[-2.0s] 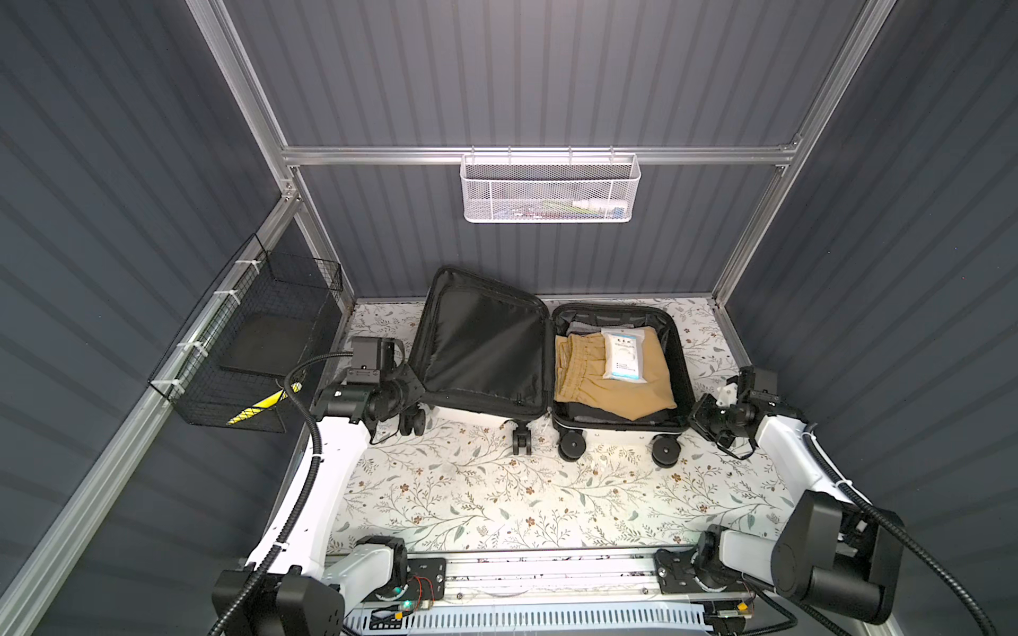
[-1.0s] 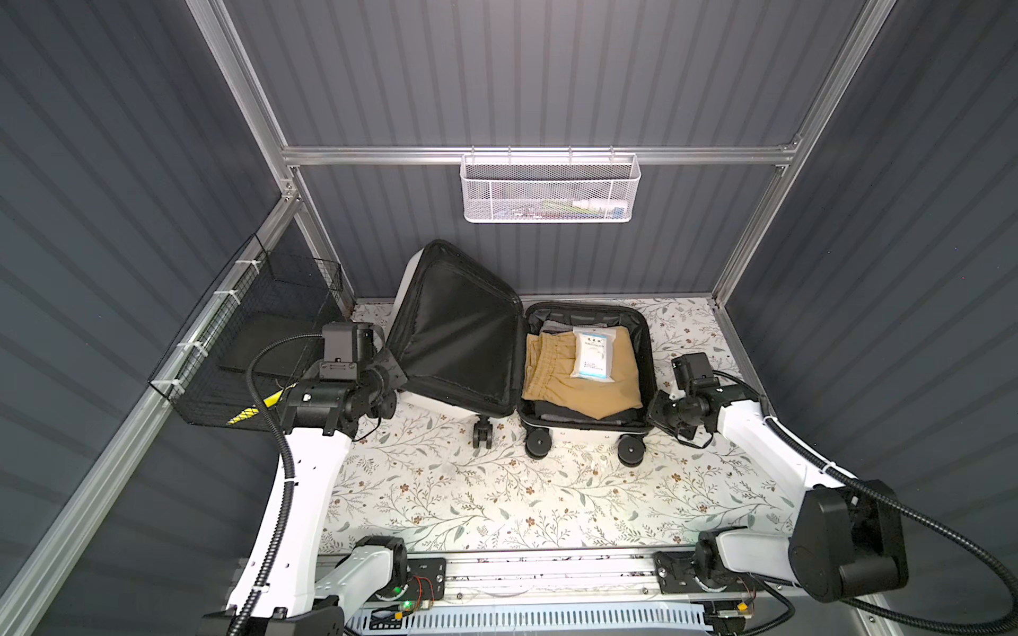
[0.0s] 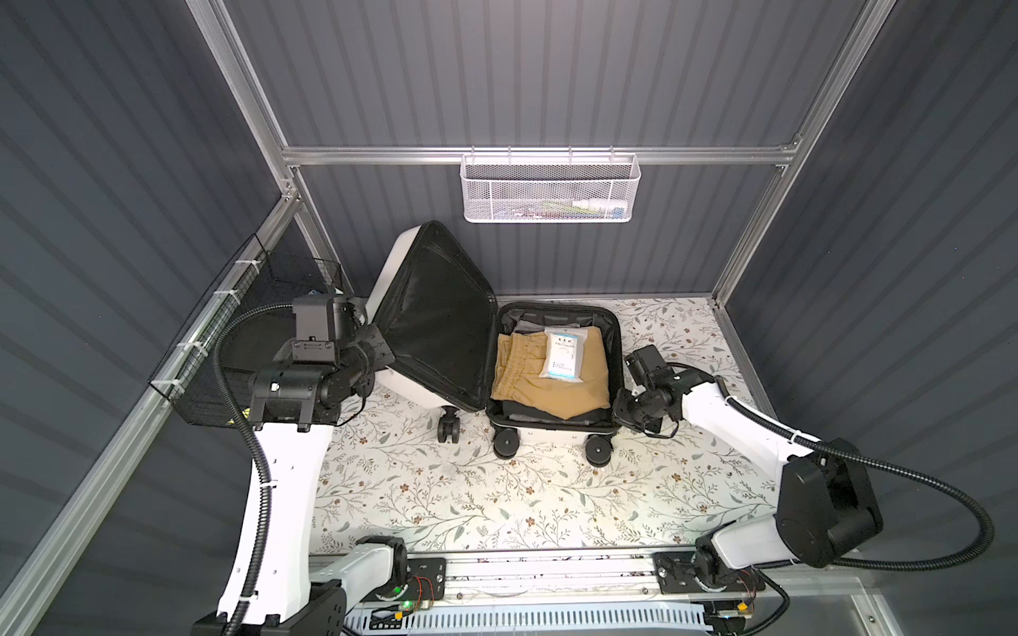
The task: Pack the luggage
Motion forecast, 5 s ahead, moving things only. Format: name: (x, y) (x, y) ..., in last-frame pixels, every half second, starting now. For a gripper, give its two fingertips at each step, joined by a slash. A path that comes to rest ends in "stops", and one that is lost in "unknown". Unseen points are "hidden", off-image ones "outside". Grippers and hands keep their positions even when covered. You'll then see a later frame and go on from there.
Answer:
white wheeled suitcase: (490, 345) (481, 340) (471, 334) (472, 333) (480, 331) (449, 337) (434, 347) (433, 348) (433, 350) (436, 352) (450, 356)
folded tan trousers: (552, 374) (539, 369) (525, 364) (524, 364) (522, 364) (495, 367) (480, 370) stops
white and blue plastic packet: (563, 355) (551, 350) (538, 347) (536, 347) (534, 347) (506, 350) (488, 353) (488, 353) (488, 353) (486, 353) (479, 355)
robot's left gripper: (376, 344)/(384, 341) (377, 334)/(386, 330) (374, 323)/(384, 318) (380, 318)/(389, 313) (414, 312)/(425, 308) (476, 286)/(476, 286) (445, 282)/(476, 268) (338, 282)/(387, 258) (311, 313)/(360, 287) (341, 307)/(386, 282) (444, 300)/(485, 284)
robot's right gripper: (614, 416)/(617, 418) (601, 414)/(604, 415) (582, 409)/(585, 410) (581, 409)/(584, 410) (580, 408)/(584, 409) (556, 407)/(559, 408) (544, 409)/(547, 410) stops

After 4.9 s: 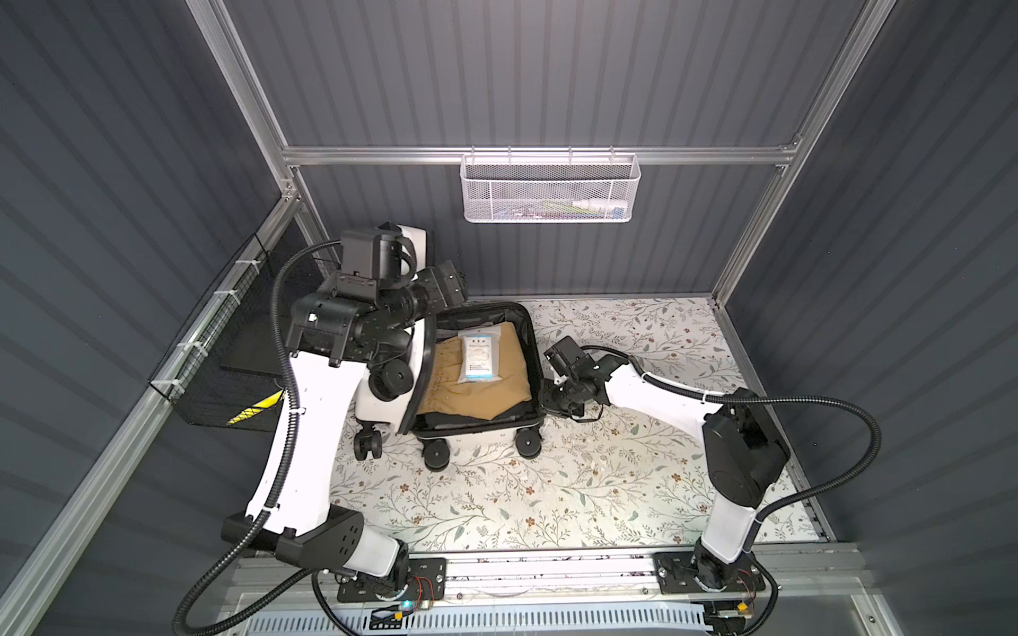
white wheeled suitcase: (447, 353) (463, 369) (464, 370) (464, 370) (464, 370) (504, 368) (536, 366) stops
robot's left gripper: (425, 299)/(466, 282) (470, 286)/(512, 272) (410, 319)/(449, 299) (378, 354)/(414, 333) (399, 355)/(432, 336) (446, 339)/(478, 325) (459, 331)/(492, 319) (440, 350)/(475, 337) (431, 357)/(464, 341) stops
robot's right gripper: (539, 406)/(542, 407) (534, 404)/(549, 408) (576, 388)/(599, 397) (578, 392)/(606, 402) (582, 393)/(611, 402) (593, 389)/(622, 399) (600, 392)/(631, 400) (579, 427)/(618, 431) (562, 431)/(604, 435) (574, 428)/(591, 429) (588, 413)/(605, 415)

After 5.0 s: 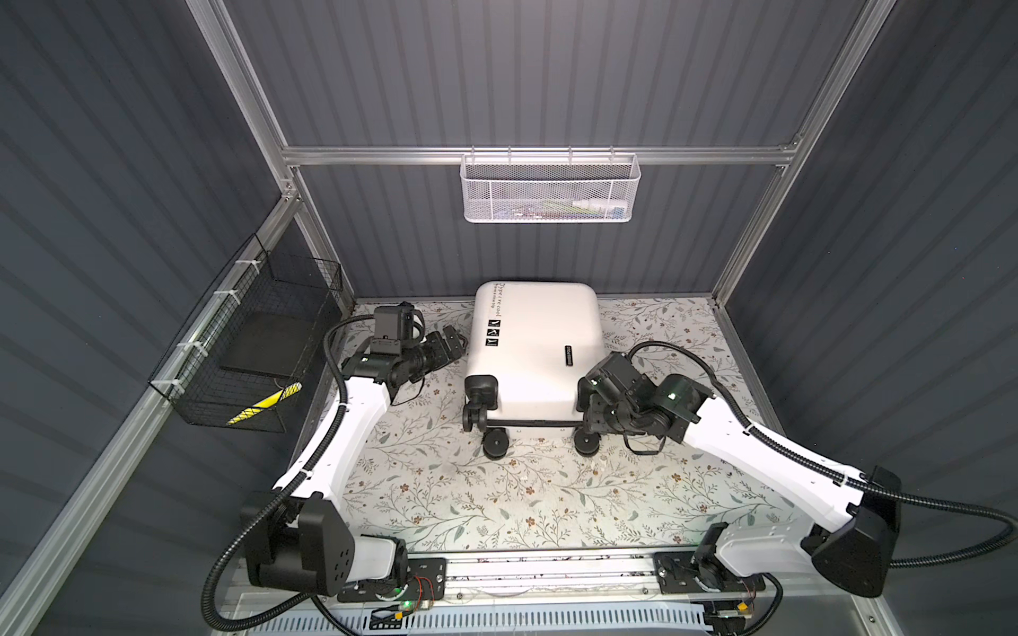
robot's left gripper: (436, 358)/(467, 342) (430, 352)/(463, 335) (419, 373)/(453, 354) (432, 386)/(464, 368) (435, 386)/(466, 368) (436, 384)/(466, 366) (436, 384)/(466, 366) (437, 383)/(467, 365) (446, 377)/(475, 360) (469, 361)/(496, 347) (490, 338)/(516, 325)
robot's right gripper: (588, 413)/(605, 415) (588, 403)/(631, 408) (587, 408)/(629, 415) (586, 430)/(624, 434) (581, 425)/(609, 427) (583, 423)/(604, 424) (586, 420)/(603, 421) (594, 405)/(611, 406) (598, 411)/(614, 412) (598, 409)/(613, 411) (606, 398)/(621, 401)

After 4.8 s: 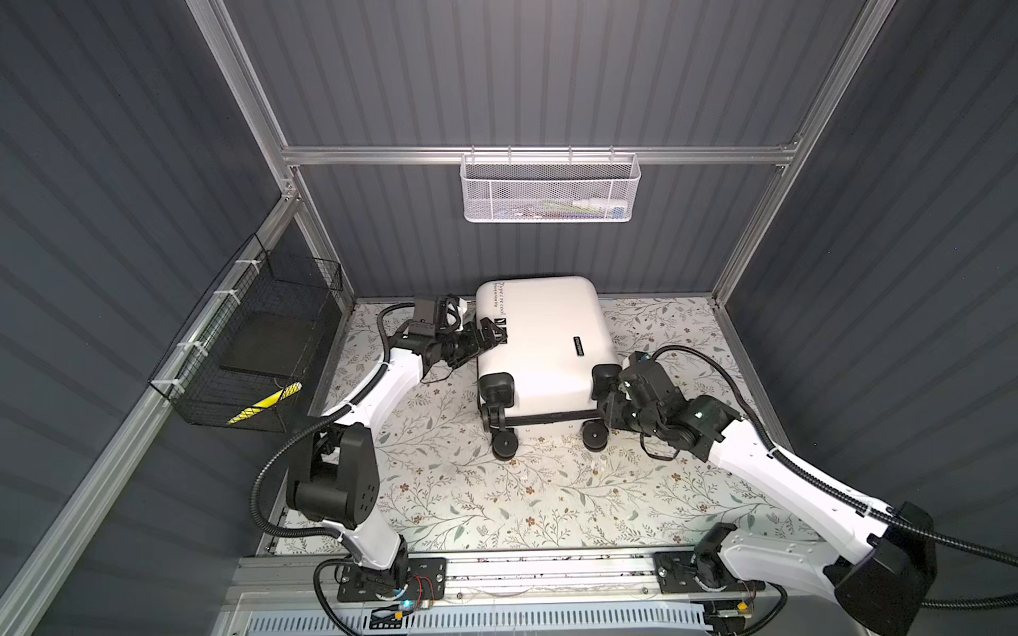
white wheeled suitcase: (547, 358) (556, 346) (558, 343) (558, 343) (560, 343) (562, 343) (566, 345) stops
robot's left gripper: (482, 349)/(508, 336) (498, 323)/(525, 310) (453, 331)/(482, 318) (437, 386)/(469, 373) (448, 402)/(480, 392) (460, 405)/(488, 404) (468, 405)/(495, 407) (483, 407)/(508, 413) (490, 407)/(511, 414) (494, 407)/(512, 415) (501, 405)/(514, 412)
robot's right gripper: (603, 404)/(618, 407) (609, 393)/(624, 396) (609, 393)/(623, 397) (609, 393)/(624, 397) (616, 389)/(630, 392) (616, 390)/(630, 394) (626, 387)/(638, 392) (635, 384)/(647, 389) (630, 391)/(642, 396) stops

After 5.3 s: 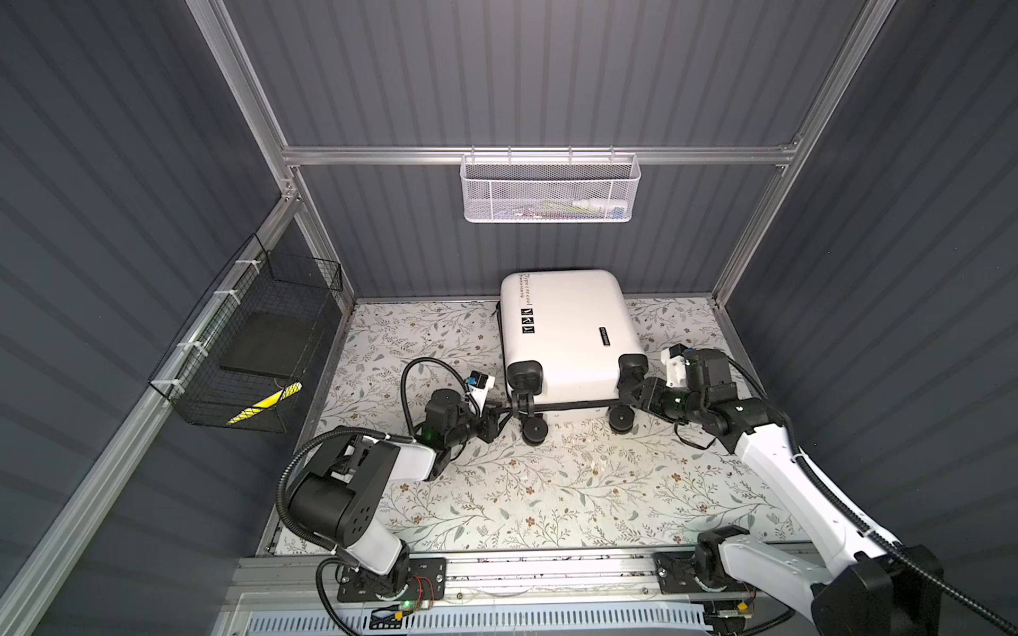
robot's left gripper: (505, 405)/(515, 411) (510, 407)/(515, 411) (511, 408)/(513, 409) (512, 409)/(512, 409) (512, 412)/(512, 412) (510, 414)/(510, 414) (513, 418)/(513, 418) (509, 417)/(509, 417) (510, 417)/(510, 417) (515, 418)/(515, 418) (531, 419)/(531, 419)

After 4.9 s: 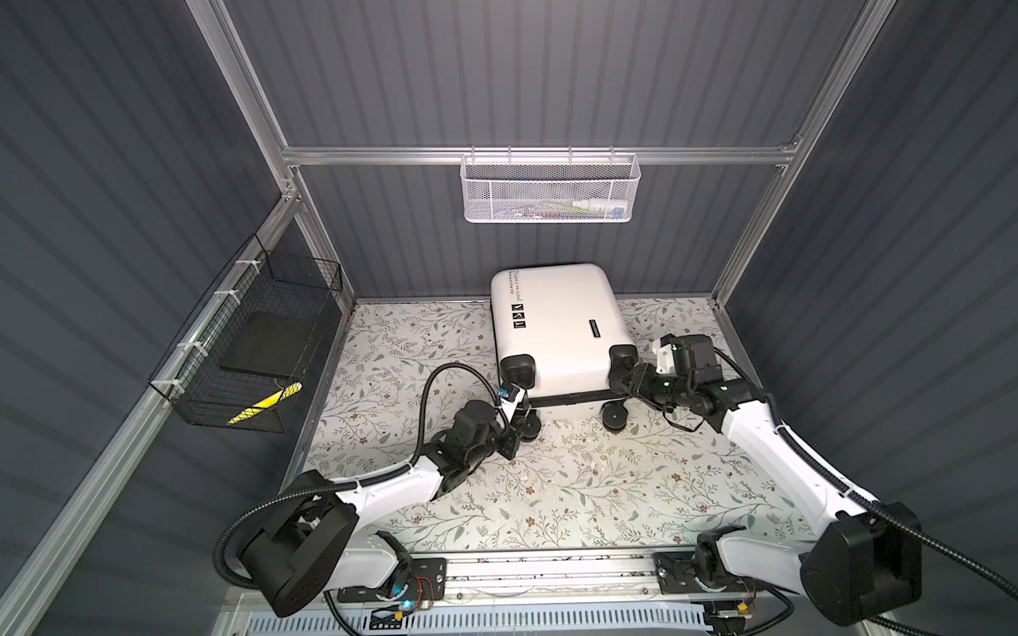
robot's left gripper: (528, 420)/(528, 420) (553, 415)/(553, 415) (564, 412)/(564, 412) (576, 410)/(576, 410) (601, 406)/(601, 406) (608, 404)/(608, 404) (616, 402)/(616, 402) (616, 404)/(616, 404) (616, 407)/(616, 407) (613, 411)/(613, 411) (599, 416)/(604, 421)
robot's right gripper: (618, 380)/(630, 386) (617, 379)/(628, 385) (618, 373)/(630, 379) (615, 378)/(627, 384) (615, 376)/(627, 382) (616, 373)/(628, 380) (623, 362)/(639, 374) (662, 358)/(674, 373) (644, 376)/(650, 384) (616, 381)/(621, 387) (607, 383)/(615, 392)

